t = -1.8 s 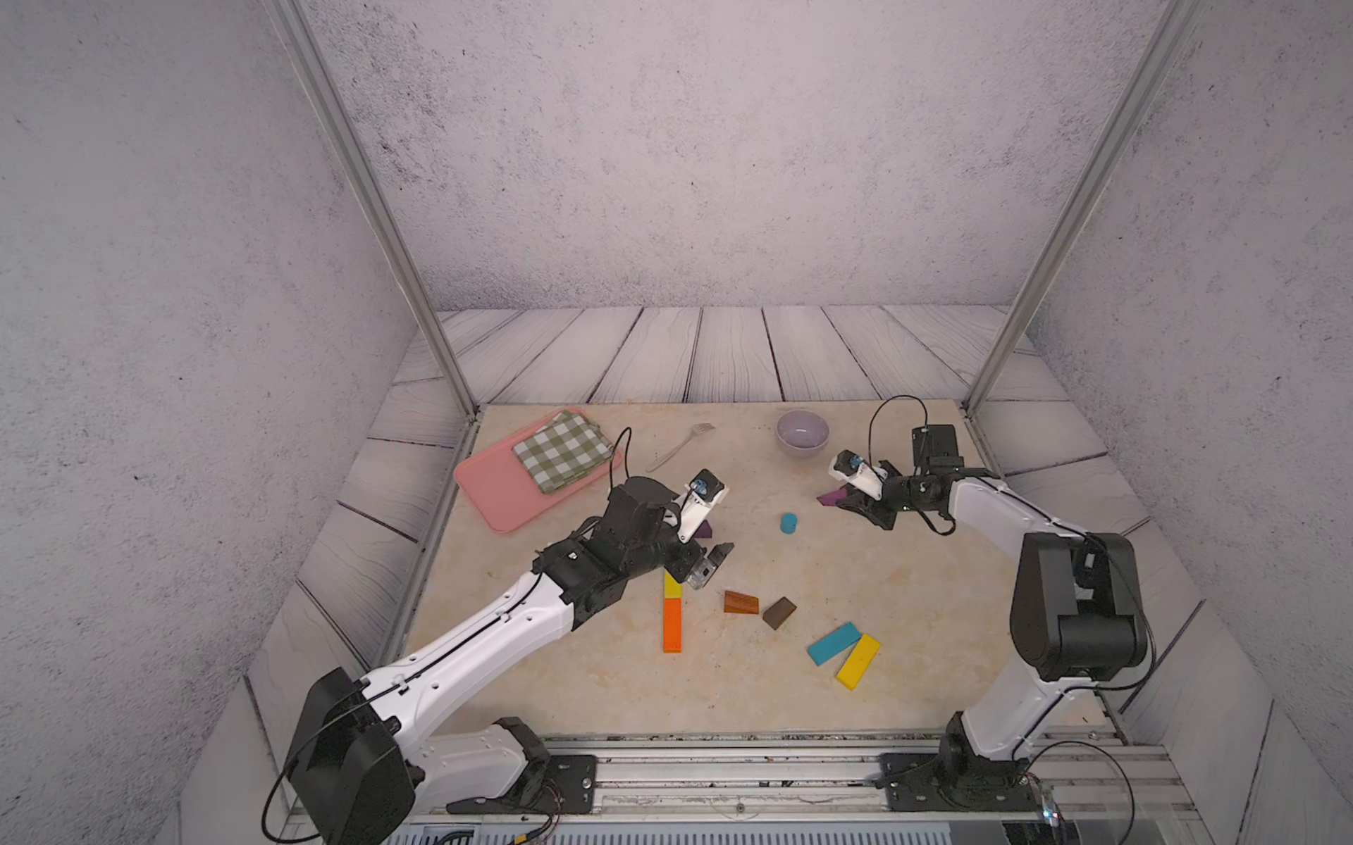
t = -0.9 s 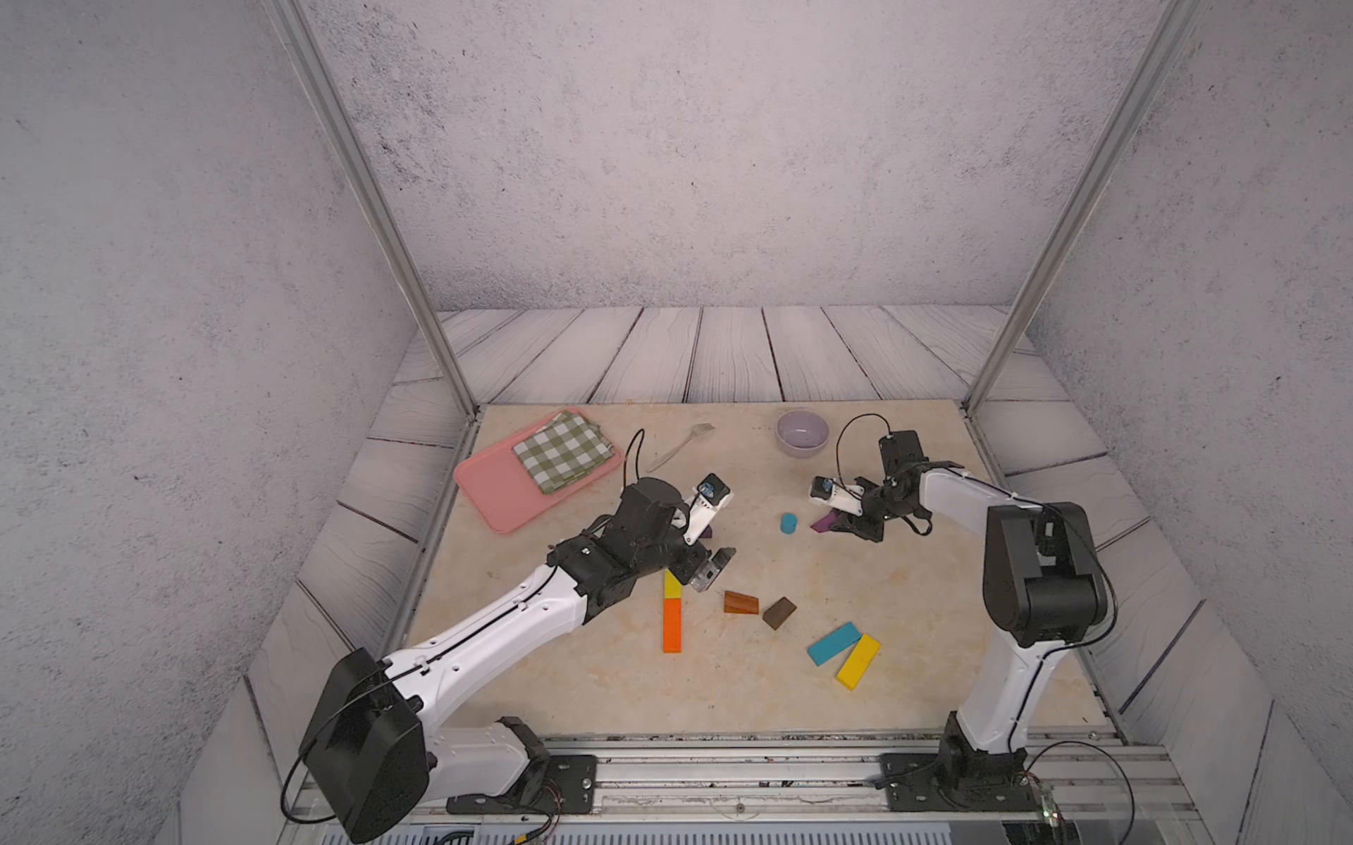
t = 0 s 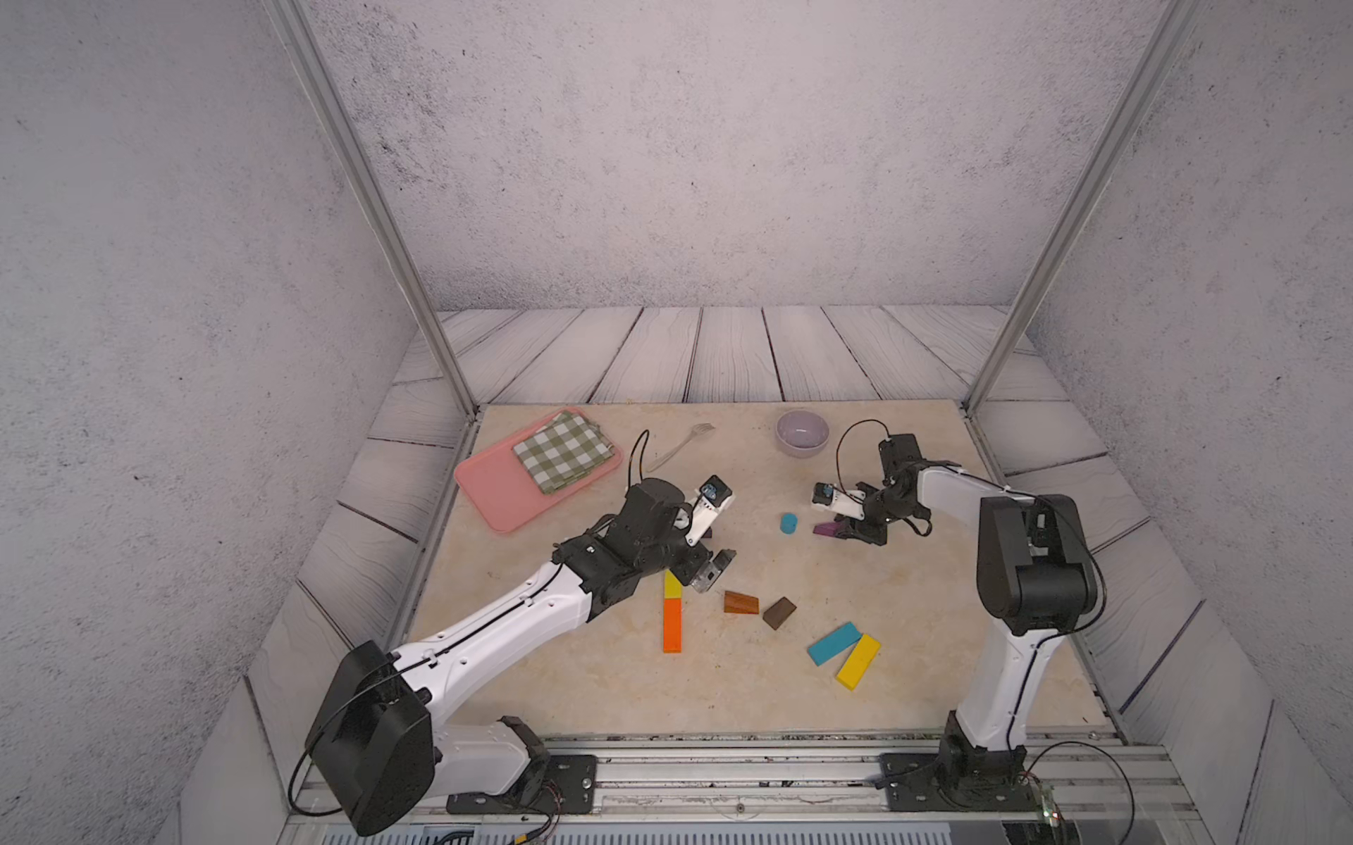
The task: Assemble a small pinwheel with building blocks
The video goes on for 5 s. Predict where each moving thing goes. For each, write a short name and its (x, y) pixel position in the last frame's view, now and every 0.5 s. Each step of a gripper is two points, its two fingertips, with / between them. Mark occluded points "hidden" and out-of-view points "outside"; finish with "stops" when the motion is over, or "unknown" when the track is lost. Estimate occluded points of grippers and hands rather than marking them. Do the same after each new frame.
robot's left gripper: (695, 514)/(734, 555) (695, 513)/(734, 555) (695, 514)/(734, 556) (695, 515)/(733, 557) (695, 514)/(733, 557) (692, 515)/(731, 556) (666, 545)/(714, 565) (573, 548)/(628, 541) (567, 557)/(622, 549) (567, 557)/(622, 549) (586, 549)/(637, 542)
robot's right gripper: (836, 536)/(837, 522) (830, 525)/(830, 512) (825, 526)/(823, 513) (823, 527)/(820, 508) (819, 525)/(816, 509) (815, 529)/(813, 495) (821, 475)/(855, 442) (740, 605)/(766, 569) (719, 626)/(739, 591) (720, 620)/(732, 595) (725, 582)/(735, 574)

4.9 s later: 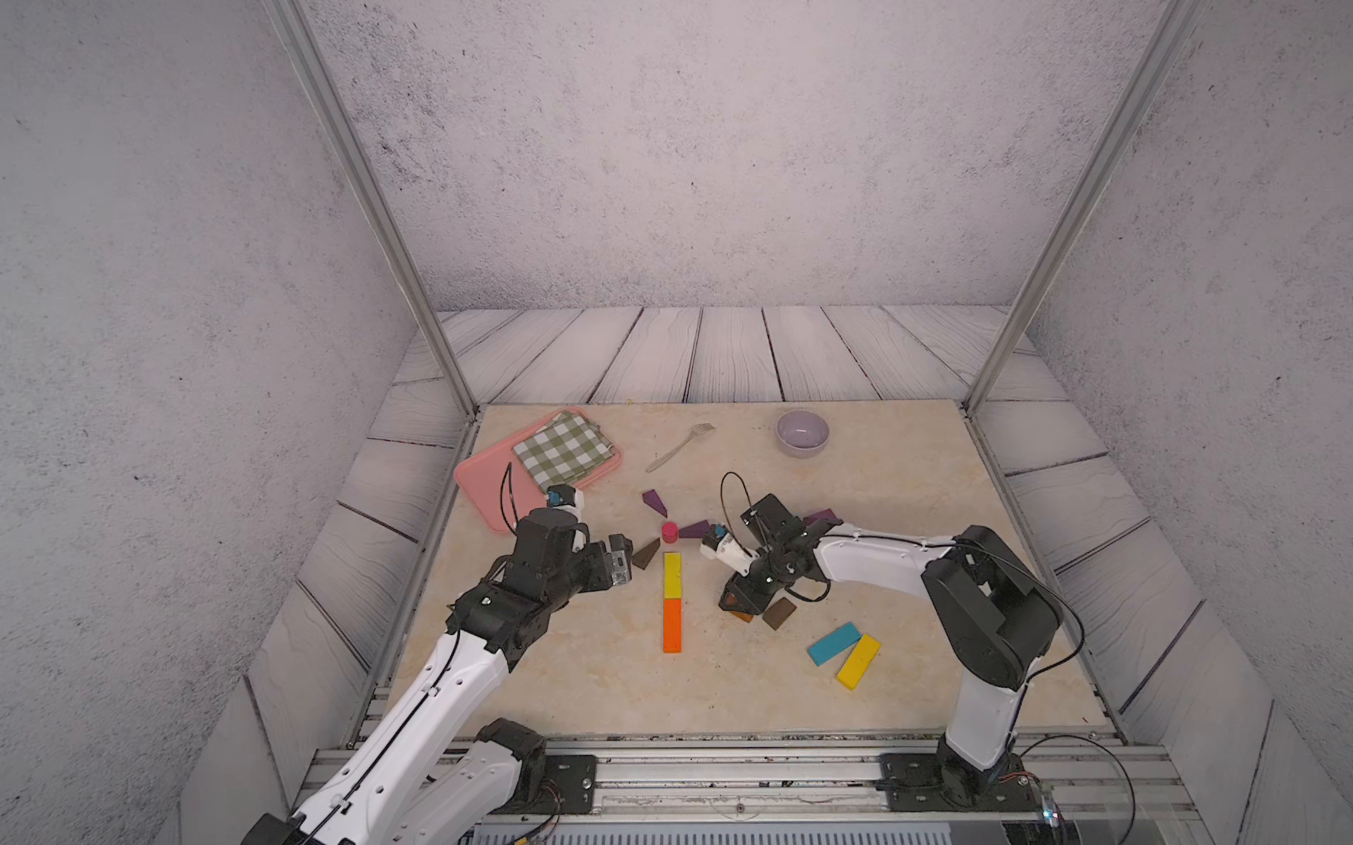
orange-brown wedge block: (736, 606) (744, 562) (752, 518) (755, 501) (756, 501) (757, 501) hidden hidden hidden hidden hidden
robot's left gripper: (577, 552)/(630, 545) (642, 531)/(684, 527) (718, 527)/(749, 532) (738, 510)/(753, 513) (750, 512)/(759, 514) (754, 511)/(759, 512) (729, 509)/(734, 509) (732, 499)/(736, 496) (758, 518)/(762, 515) (763, 518)/(767, 516) (766, 522)/(776, 516)
robot's right gripper: (722, 605)/(731, 593) (734, 513)/(744, 515) (742, 499)/(751, 506) (752, 483)/(760, 492) (754, 482)/(761, 491) (753, 488)/(761, 496) (807, 473)/(838, 499) (881, 512)/(930, 529) (880, 530)/(933, 540) stops

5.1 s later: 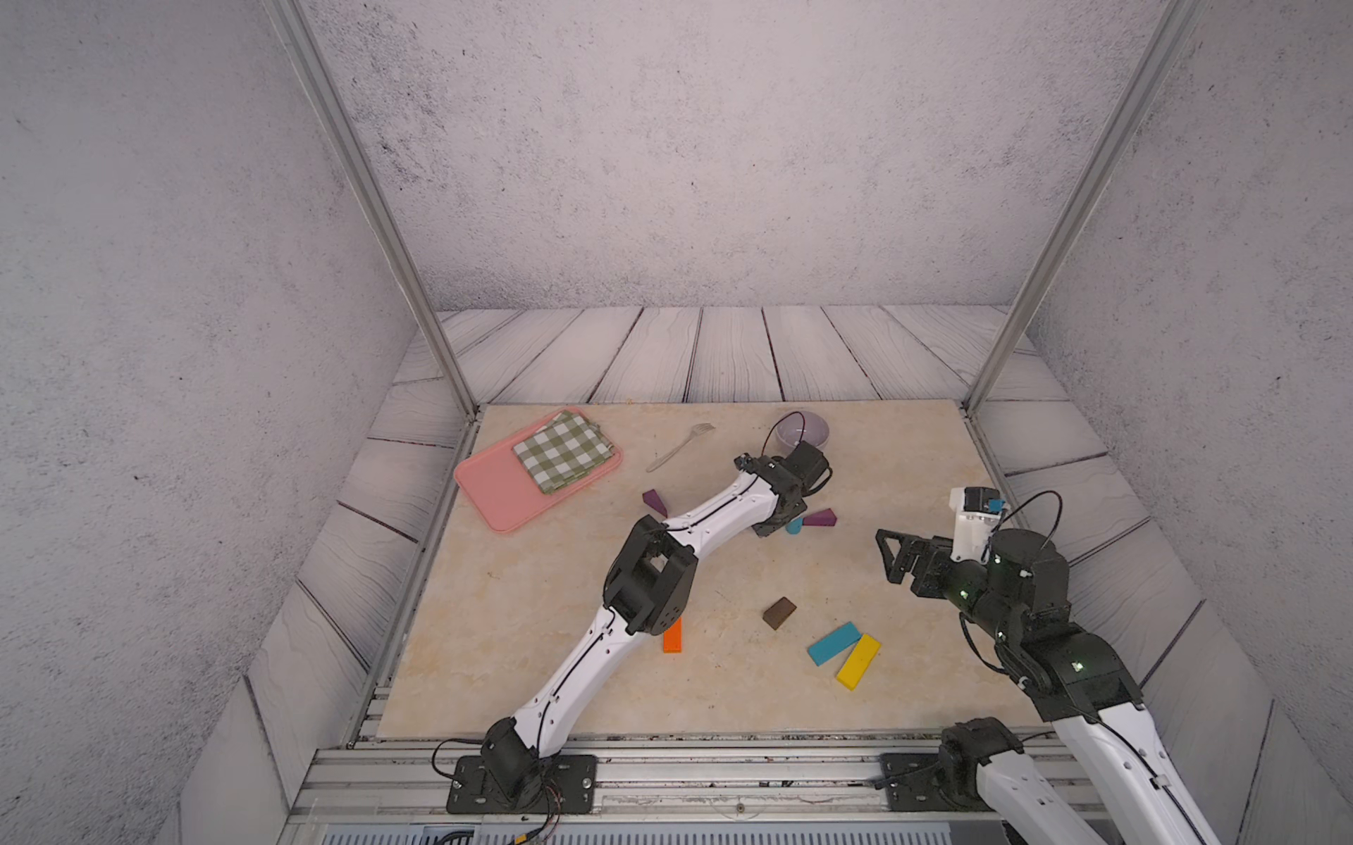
robot's left gripper: (766, 522)/(781, 513) (742, 529)/(784, 508) (706, 458)/(753, 437) (723, 482)/(755, 518) (744, 476)/(757, 521) (766, 486)/(767, 531) (769, 481)/(768, 524) (766, 486)/(766, 518) (765, 495)/(765, 521) (770, 500)/(770, 523) (774, 502)/(774, 523)

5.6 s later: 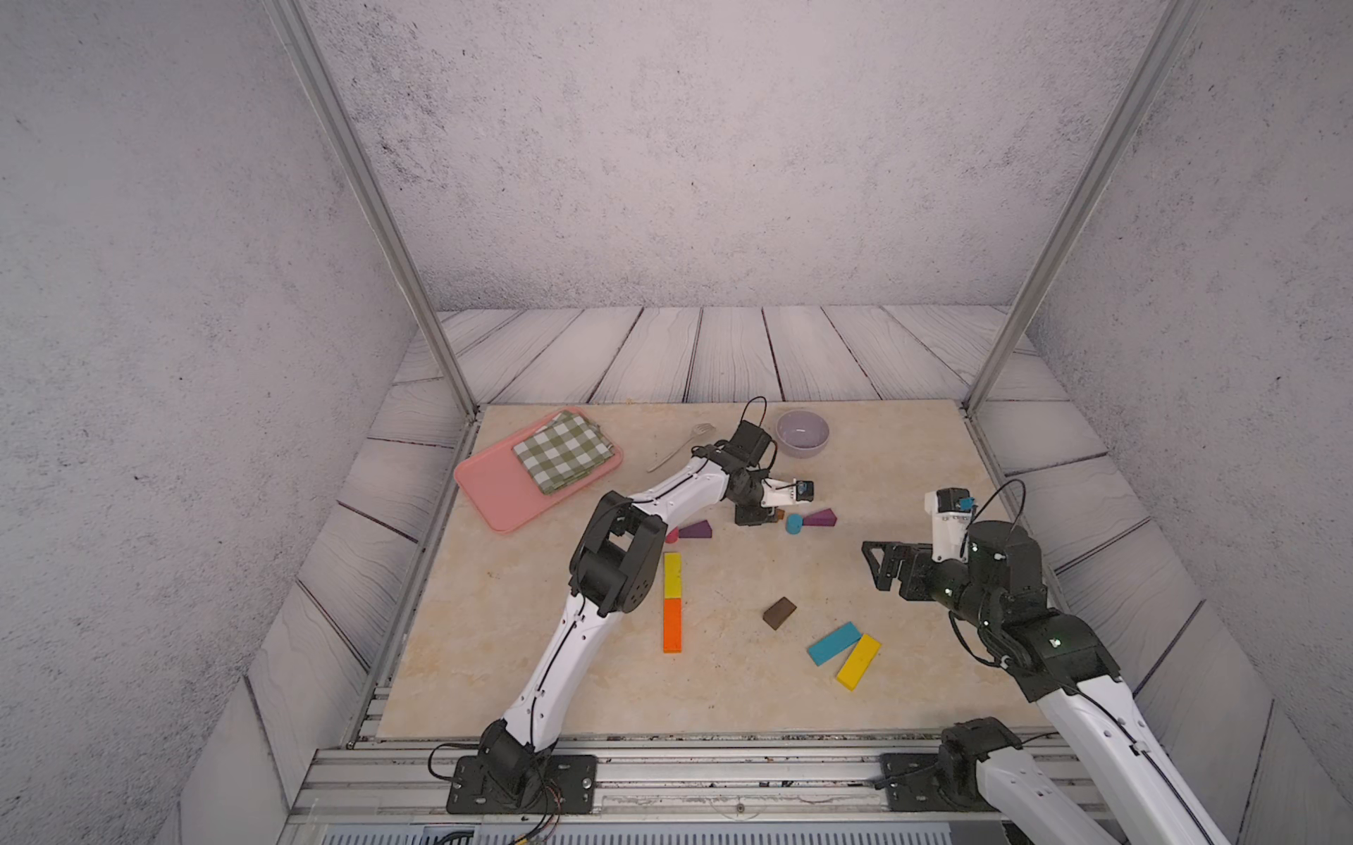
robot's left gripper: (778, 506)/(777, 522) (778, 513)/(778, 525) (775, 520)/(773, 531) (776, 518)/(775, 529) (783, 505)/(778, 536) (753, 447)/(768, 497) (644, 515)/(695, 530) (616, 522)/(670, 535) stops
robot's right gripper: (864, 546)/(916, 549) (864, 546)/(916, 549) (864, 546)/(916, 549) (865, 546)/(917, 549) (865, 546)/(917, 549) (850, 551)/(898, 551) (780, 623)/(823, 612) (756, 620)/(798, 614) (756, 621)/(797, 618) (735, 611)/(770, 602) (757, 630)/(782, 615)

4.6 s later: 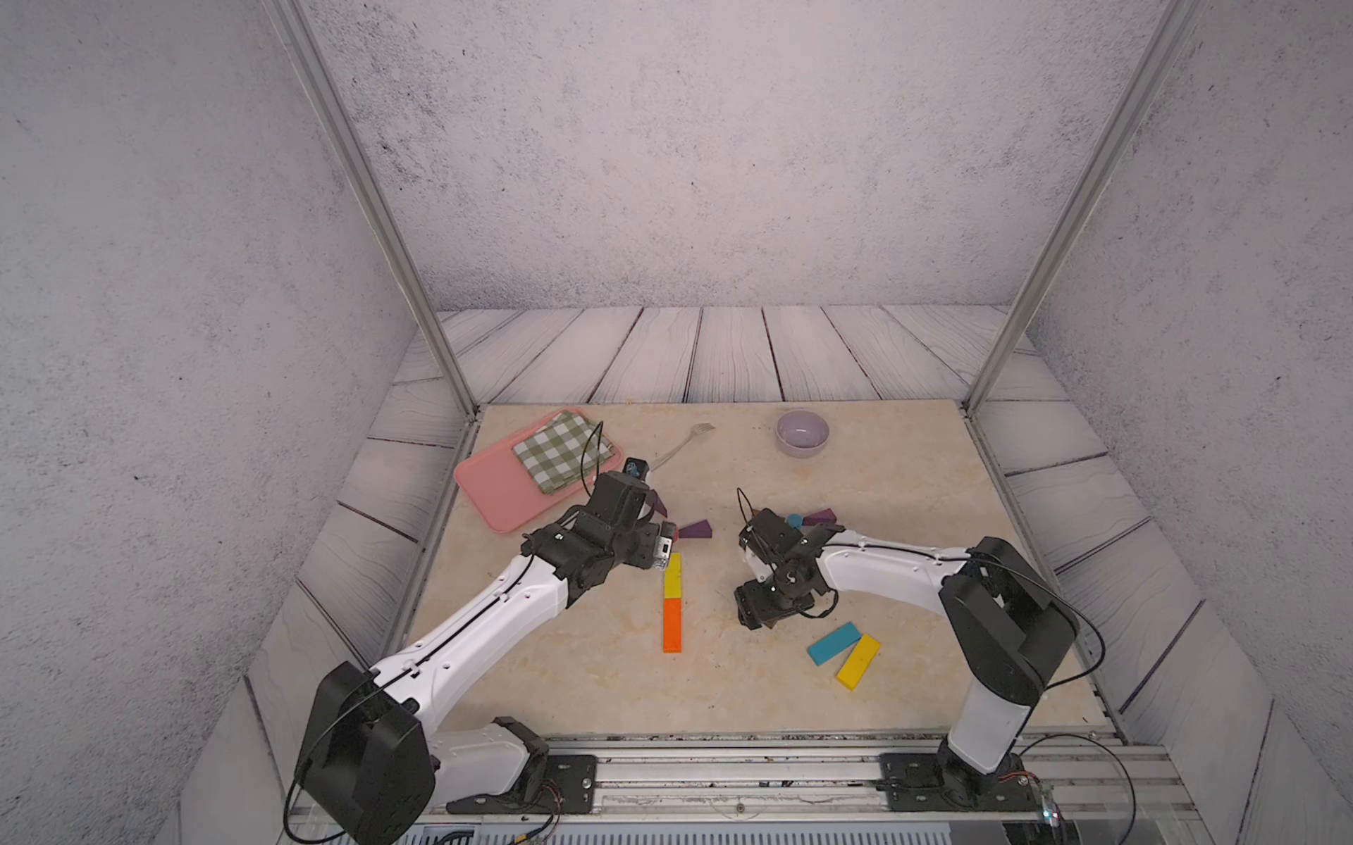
dark brown wedge block: hidden (761, 606) (748, 594) (744, 597) (740, 600) (738, 602) hidden hidden (738, 602) (744, 572) (793, 579)
robot's left gripper: (614, 523)/(667, 536) (611, 526)/(664, 539) (616, 524)/(669, 534) (619, 525)/(672, 534) (618, 530)/(671, 540) (686, 556)/(733, 586) (749, 591)/(752, 646) (764, 590)/(759, 630) (753, 599)/(751, 620) (754, 559)/(765, 570) (789, 569)/(803, 565)
robot's right gripper: (741, 620)/(776, 608) (762, 629)/(782, 617) (751, 612)/(766, 607) (730, 603)/(746, 606) (734, 605)/(763, 608) (792, 588)/(844, 586) (837, 596)/(889, 604) stops

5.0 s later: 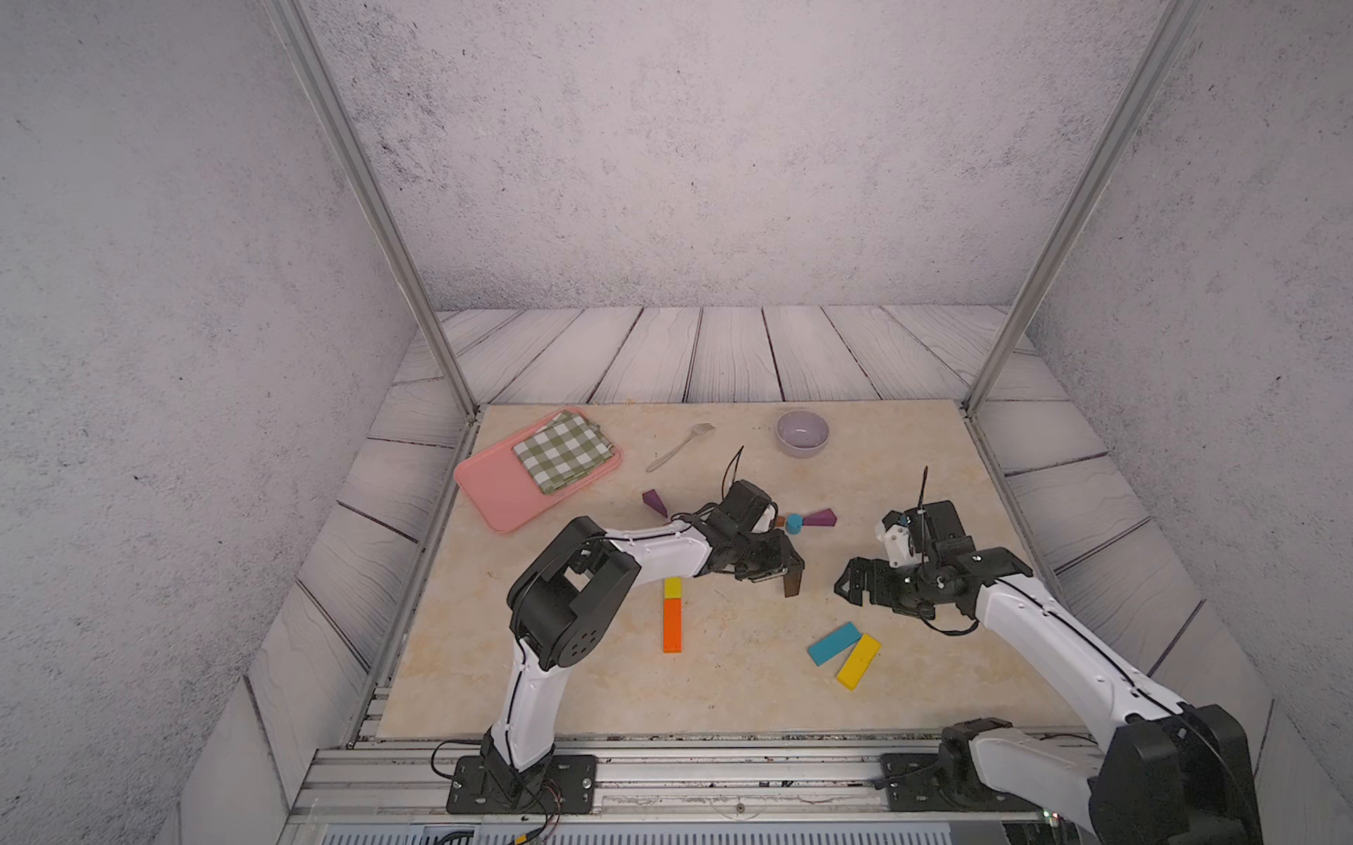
dark brown wedge block: (793, 579) (797, 573) (800, 567) (805, 563) (809, 550) hidden hidden hidden hidden hidden hidden
robot's left gripper: (789, 569)/(803, 565) (788, 583)/(802, 576) (792, 565)/(804, 556) (800, 554)/(811, 545) (789, 555)/(809, 534) (660, 486)/(691, 459) (613, 528)/(649, 500) (614, 529)/(649, 502) (613, 530)/(648, 503) (608, 530)/(643, 502) (601, 532)/(636, 504)
robot's right gripper: (837, 589)/(885, 600) (827, 590)/(865, 600) (805, 579)/(827, 583) (795, 565)/(807, 565) (800, 557)/(807, 557) (800, 500)/(808, 500) (788, 493)/(796, 493) stops

